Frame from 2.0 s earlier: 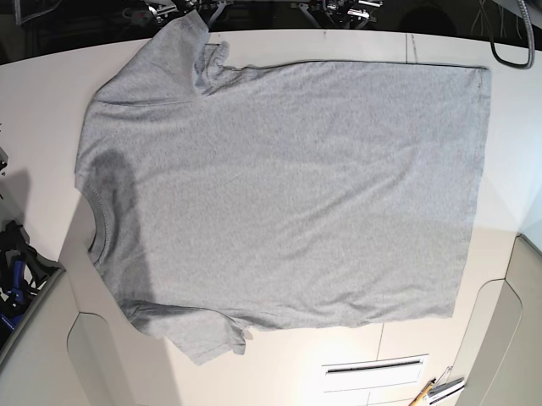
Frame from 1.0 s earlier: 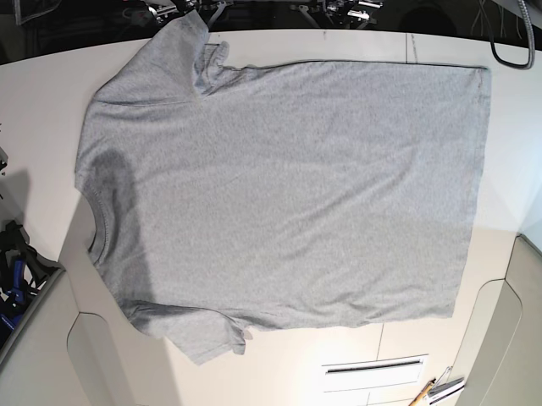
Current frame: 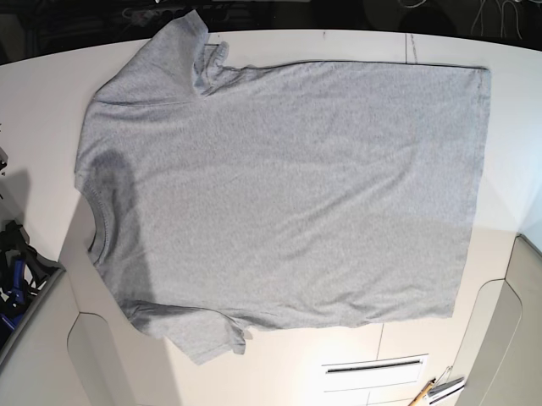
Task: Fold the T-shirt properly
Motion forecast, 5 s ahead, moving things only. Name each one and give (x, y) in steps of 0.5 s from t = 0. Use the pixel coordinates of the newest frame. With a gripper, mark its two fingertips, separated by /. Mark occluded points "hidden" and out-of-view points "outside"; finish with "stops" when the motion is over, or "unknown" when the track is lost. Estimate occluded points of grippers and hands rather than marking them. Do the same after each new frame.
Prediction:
robot's left gripper: outside outside outside (410, 12)/(409, 11) (410, 12)/(409, 12) (409, 10)/(408, 10) (408, 9)/(408, 9) (407, 26)/(406, 25) (479, 109)/(478, 108) (534, 93)/(524, 98) (504, 84)/(496, 89)
robot's right gripper: outside (145, 1)/(145, 1) (75, 82)/(75, 82) (78, 92)/(73, 86) (76, 103)/(62, 89) (88, 102)/(75, 88) (98, 108)/(87, 95) (103, 102)/(102, 102) stops

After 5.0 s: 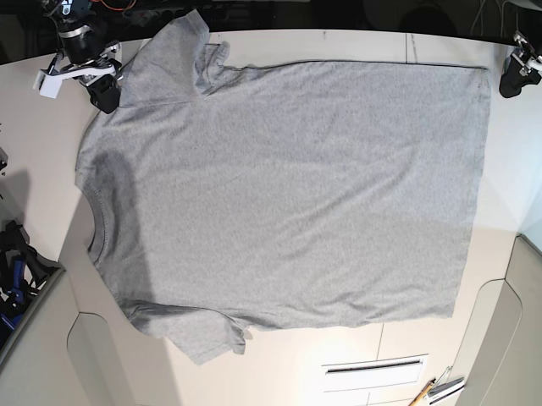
grey T-shirt: (274, 191) (274, 191) (274, 191) (279, 183) (281, 172) (279, 178) (277, 191) (276, 201) stops
robot's left gripper: (504, 84)/(496, 89) (476, 75)/(468, 78) (469, 71)/(466, 72) (488, 75)/(487, 75) (490, 52)/(489, 53) (507, 101)/(506, 101) (499, 158)/(498, 158) (507, 164)/(505, 164) (511, 164)/(501, 164) (515, 165)/(504, 166) (503, 166)/(494, 167)
robot's right gripper: (103, 106)/(102, 105) (103, 106)/(102, 105) (103, 105)/(103, 105) (100, 92)/(99, 92) (86, 71)/(84, 70) (89, 105)/(88, 104) (120, 168)/(118, 168) (118, 194)/(117, 194) (124, 197)/(110, 194) (89, 193)/(70, 186) (145, 108)/(128, 103)

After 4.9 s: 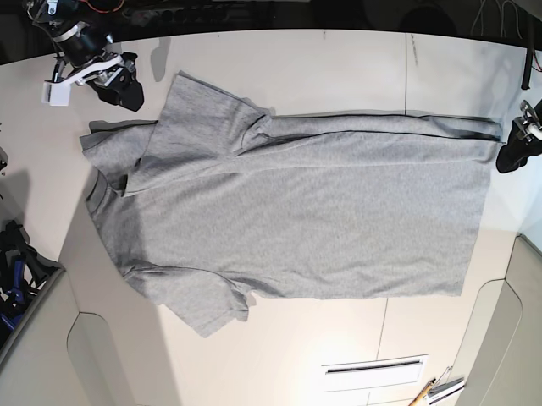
grey T-shirt: (276, 203) (276, 203) (276, 205) (278, 208) (278, 208) (278, 208) (279, 207) (283, 192) (281, 155) (280, 147) (279, 146)
robot's left gripper: (508, 168)/(498, 169) (500, 164)/(491, 165) (500, 164)/(491, 166) (500, 164)/(491, 166) (500, 163)/(491, 165) (471, 157)/(470, 157) (457, 151)/(456, 150) (459, 127)/(458, 127) (464, 80)/(463, 80) (471, 87)/(468, 85) (503, 118)/(491, 114)
robot's right gripper: (129, 110)/(112, 104) (203, 105)/(185, 101) (209, 128)/(208, 128) (224, 232)/(223, 232) (231, 243)/(207, 250) (127, 208)/(127, 208) (126, 166)/(125, 166) (125, 109)/(125, 109) (107, 76)/(107, 76) (100, 104)/(100, 104) (74, 218)/(54, 219)

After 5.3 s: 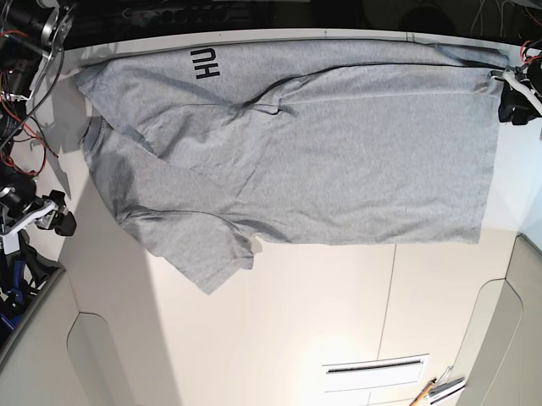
grey T-shirt: (279, 146) (279, 146) (279, 146) (279, 146) (279, 146) (281, 147) (285, 141) (285, 126) (280, 118) stops
robot's left gripper: (504, 120)/(489, 114) (502, 121)/(488, 115) (527, 206)/(513, 206) (487, 224)/(468, 232) (472, 236)/(453, 242) (461, 241)/(459, 242) (494, 247)/(493, 248) (486, 187)/(485, 187) (485, 170)/(479, 172) (512, 198)/(502, 199) (517, 204)/(507, 204)
robot's right gripper: (66, 231)/(49, 226) (132, 214)/(121, 215) (127, 213)/(125, 213) (127, 212)/(126, 212) (127, 212)/(126, 212) (127, 215)/(125, 215) (98, 212)/(96, 212) (99, 164)/(97, 164) (98, 149)/(86, 152) (91, 197)/(73, 201) (143, 232)/(122, 234)

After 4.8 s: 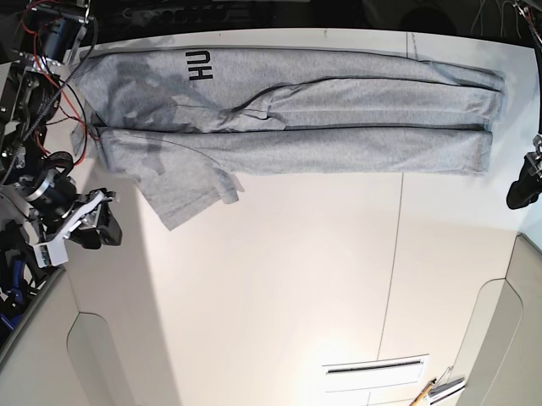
grey T-shirt: (280, 118) (280, 117) (281, 116) (282, 113) (282, 113) (282, 113) (282, 113) (282, 113) (278, 113) (264, 113) (238, 111)
robot's left gripper: (517, 204)/(507, 204) (517, 203)/(507, 204) (517, 203)/(507, 203) (517, 202)/(507, 203) (520, 194)/(508, 195) (520, 124)/(507, 130) (496, 119)/(485, 126) (485, 125)/(474, 131) (477, 140)/(476, 140) (440, 150)/(438, 150) (329, 152)/(327, 150)
robot's right gripper: (109, 241)/(92, 243) (178, 217)/(160, 221) (182, 212)/(181, 213) (216, 115)/(215, 116) (228, 105)/(208, 120) (180, 139)/(158, 149) (177, 141)/(156, 151) (178, 141)/(156, 151) (164, 144)/(141, 153) (68, 154)/(46, 154) (46, 154)/(25, 152)

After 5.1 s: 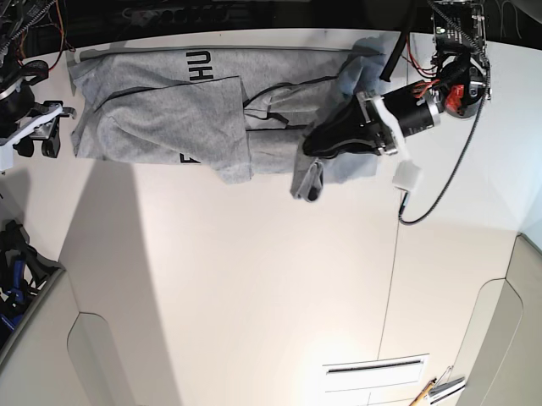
robot's left gripper: (310, 148)/(308, 146) (277, 135)/(276, 133) (279, 146)/(273, 136) (297, 132)/(287, 122) (313, 138)/(297, 124) (295, 128)/(293, 125) (281, 113)/(280, 111) (248, 83)/(242, 70) (250, 88)/(245, 75) (260, 103)/(253, 90) (260, 105)/(253, 92)
robot's right gripper: (46, 154)/(25, 152) (46, 154)/(25, 152) (48, 156)/(27, 153) (48, 156)/(27, 153) (48, 156)/(27, 153) (48, 156)/(27, 153) (48, 156)/(27, 153) (48, 156)/(27, 153) (34, 151)/(6, 143) (88, 124)/(65, 118) (95, 117)/(74, 109)

